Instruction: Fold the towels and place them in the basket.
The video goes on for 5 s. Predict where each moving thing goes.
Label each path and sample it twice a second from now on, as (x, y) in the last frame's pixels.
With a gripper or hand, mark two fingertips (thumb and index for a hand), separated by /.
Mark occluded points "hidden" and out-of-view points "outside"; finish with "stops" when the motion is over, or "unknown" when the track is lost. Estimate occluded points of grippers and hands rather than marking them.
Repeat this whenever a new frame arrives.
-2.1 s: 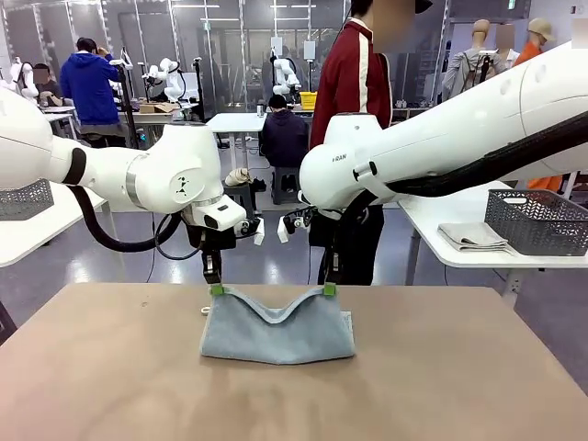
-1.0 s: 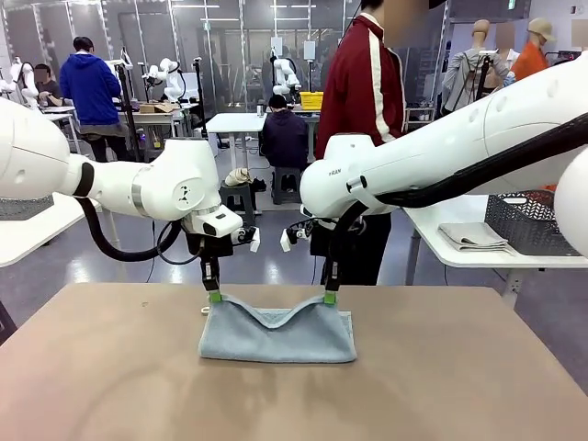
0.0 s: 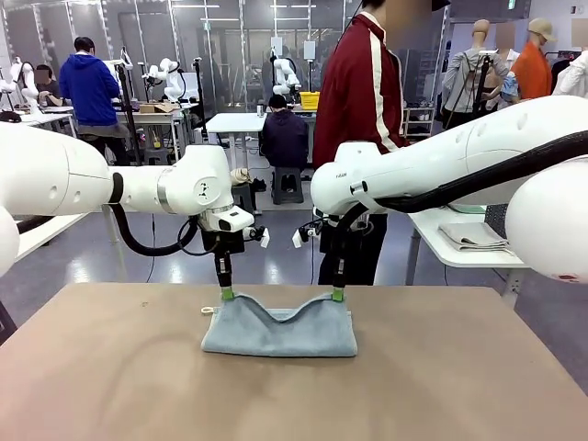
green towel: (457, 201) (457, 201) (455, 197) (454, 198) (455, 199) (448, 199) (440, 199) hidden hidden hidden hidden
hand on the left: outside outside (451, 162)/(450, 171) outside outside outside (469, 192)/(464, 202) outside outside outside outside
robot's left gripper: (228, 298)/(228, 295) (221, 301)/(219, 290) (203, 272)/(202, 264) (166, 253)/(172, 245) (146, 255)/(155, 246) (145, 258)/(154, 249) stops
robot's right gripper: (338, 297)/(337, 300) (339, 288)/(337, 300) (356, 265)/(348, 274) (392, 254)/(366, 251) (399, 272)/(369, 265) (398, 268)/(369, 261) (389, 271)/(359, 263) (386, 304)/(353, 298) (387, 312)/(355, 305) (381, 312)/(349, 306) (368, 336)/(337, 330)

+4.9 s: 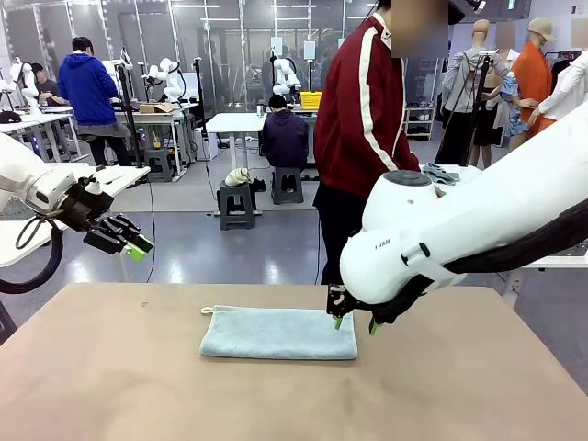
light blue towel: (279, 333) (279, 333) (279, 333) (279, 333) (279, 333) (279, 333) (280, 333) (286, 333) (296, 331) (290, 330) (274, 332)
hand on the left: outside (445, 200)/(441, 210) (438, 200)/(435, 210) (440, 196)/(439, 206) (447, 191)/(448, 202) outside outside (410, 232)/(406, 243) outside outside (407, 258)/(393, 265)
robot's right gripper: (369, 333)/(338, 327) (363, 335)/(333, 329) (359, 331)/(330, 326) (358, 337)/(329, 332) (355, 341)/(331, 337) (350, 340)/(334, 337) (342, 338)/(340, 338) (345, 337)/(342, 336) (360, 325)/(358, 325) (347, 299)/(344, 299) (303, 290)/(301, 290)

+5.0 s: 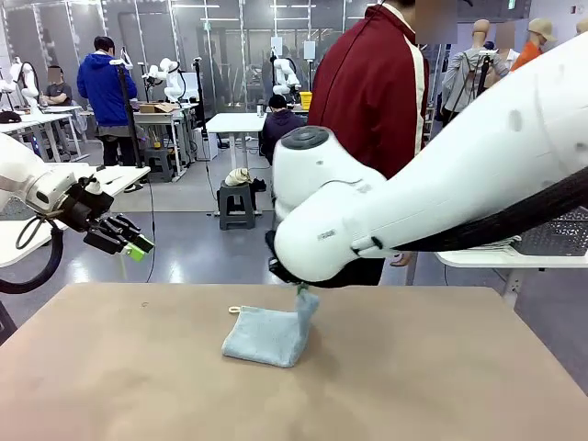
light blue towel: (274, 332) (267, 336) (263, 337) stops
hand on the left: (407, 258)/(393, 265) outside outside outside outside outside (316, 232)/(310, 239) outside outside outside (379, 171)/(377, 180)
hand on the right: outside outside outside outside outside (388, 174)/(395, 178) outside outside outside outside (381, 183)/(383, 189)
robot's right gripper: (303, 290)/(301, 290) (265, 316)/(263, 315) (250, 324)/(247, 323) (252, 319)/(235, 314) (258, 313)/(234, 304) (333, 303)/(304, 301) (358, 298)/(328, 297) (358, 299)/(328, 297) (358, 299)/(328, 297) (346, 318)/(316, 314) (308, 346)/(279, 336)

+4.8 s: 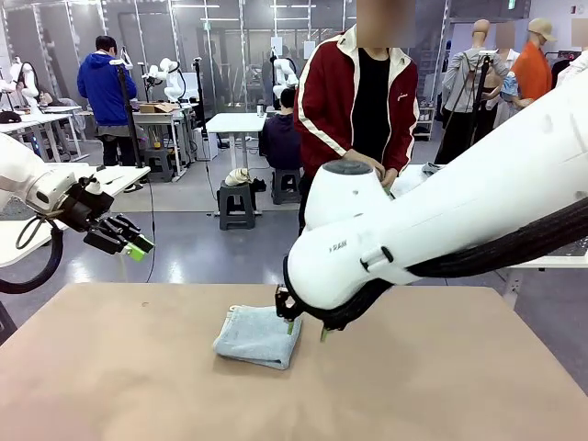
light blue towel: (261, 335) (261, 335) (261, 335) (261, 335) (259, 335) (259, 335) (259, 335) (275, 330) (315, 315) (369, 304) (409, 300)
green towel with loop: (383, 193) (378, 196) (364, 197) (347, 196) (330, 203) (313, 212) (302, 220) (293, 223) (293, 225) (300, 227) (317, 230)
hand on the left: (382, 169)/(380, 178) (375, 174)/(371, 184) (359, 178)/(355, 187) (338, 180)/(334, 190) (318, 187)/(314, 195) (307, 191)/(303, 200) (292, 201)/(288, 209) (272, 213)/(268, 221) (267, 221)/(263, 228) (273, 220)/(269, 227) (291, 218)/(287, 225)
hand on the right: (383, 183)/(385, 189) (378, 184)/(381, 189) (363, 185)/(369, 190) (351, 188)/(355, 192) (328, 185)/(333, 192) (314, 187)/(319, 194) (304, 191)/(310, 197) (297, 191)/(304, 198) (299, 190)/(306, 197) (309, 190)/(316, 198) (327, 193)/(334, 202)
robot's right gripper: (320, 339)/(290, 331) (299, 344)/(272, 332) (296, 339)/(271, 329) (298, 341)/(273, 331) (291, 339)/(278, 334) (287, 337)/(284, 336) (287, 337)/(285, 337) (287, 337)/(286, 336) (331, 309)/(330, 309) (401, 296)/(399, 295) (437, 297)/(436, 296)

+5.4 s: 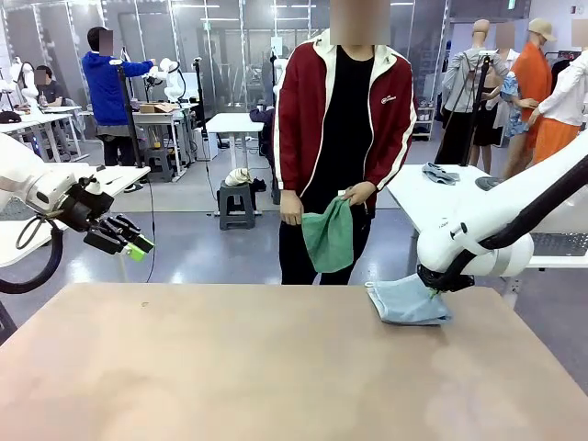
light blue towel: (410, 300) (412, 301) (445, 305) (469, 302) stops
green towel with loop: (329, 234) (329, 245) (319, 252) (295, 260) (276, 265) (278, 263) (292, 267) (309, 275) (316, 279) (311, 280) (298, 259)
hand on the left: (301, 218)/(297, 225) (304, 219)/(300, 226) (294, 223)/(289, 231) (256, 233)/(251, 242) (237, 241)/(231, 249) (236, 243)/(231, 252) (251, 243)/(245, 251) (271, 244)/(266, 251) (279, 244)/(274, 252) (271, 243)/(269, 251) (250, 216)/(249, 225)
hand on the right: (343, 197)/(349, 204) (351, 206)/(356, 213) (346, 225)/(352, 232) (324, 233)/(330, 239) (305, 236)/(311, 242) (306, 234)/(313, 240) (324, 240)/(330, 246) (343, 245)/(347, 253) (354, 245)/(357, 254) (351, 243)/(354, 253) (345, 219)/(348, 231)
robot's right gripper: (435, 297)/(433, 296) (438, 298)/(436, 298) (471, 302)/(470, 302) (498, 300)/(493, 299) (507, 300)/(485, 296) (537, 261)/(505, 257) outside/(550, 199) outside/(560, 201) stops

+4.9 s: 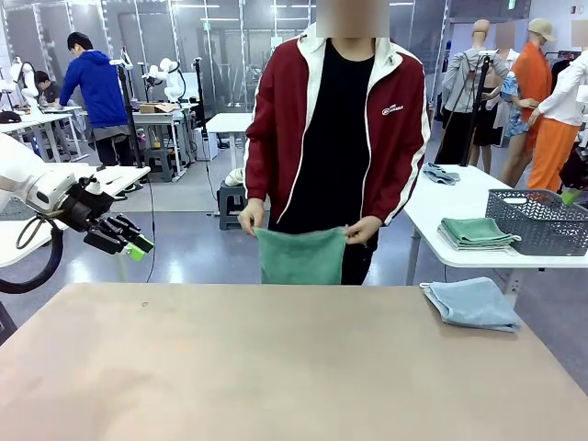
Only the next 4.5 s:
green towel with loop: (301, 269) (286, 218) (270, 330) (264, 374) (264, 368) stops
hand on the left: (254, 227)/(254, 235) (231, 175)/(231, 184) (207, 258)/(206, 272) (203, 300)/(204, 314) (206, 300)/(207, 315) (253, 279)/(248, 289) (303, 265)/(299, 270) (331, 260)/(334, 264) (360, 255)/(369, 258) (383, 260)/(392, 262)
hand on the right: (344, 231)/(347, 242) (349, 174)/(350, 186) (348, 266)/(357, 276) (340, 312)/(350, 316) (332, 312)/(342, 312) (360, 283)/(369, 281) (382, 249)/(390, 249) (383, 221)/(393, 224) (385, 194)/(395, 199) outside
robot's left gripper: (142, 258)/(151, 249) (142, 258)/(151, 249) (142, 258)/(151, 249) (142, 258)/(151, 249) (142, 258)/(151, 249) (136, 241)/(146, 230) (103, 232)/(120, 215) (100, 264)/(123, 242) (100, 285)/(124, 263) (114, 299)/(135, 276)
robot's right gripper: outside/(561, 202) outside/(561, 202) outside/(559, 201) outside/(558, 199) outside/(557, 200) (574, 170)/(527, 178) (500, 144)/(472, 171) (422, 200)/(424, 252) (418, 218)/(426, 271) (414, 226)/(423, 279)

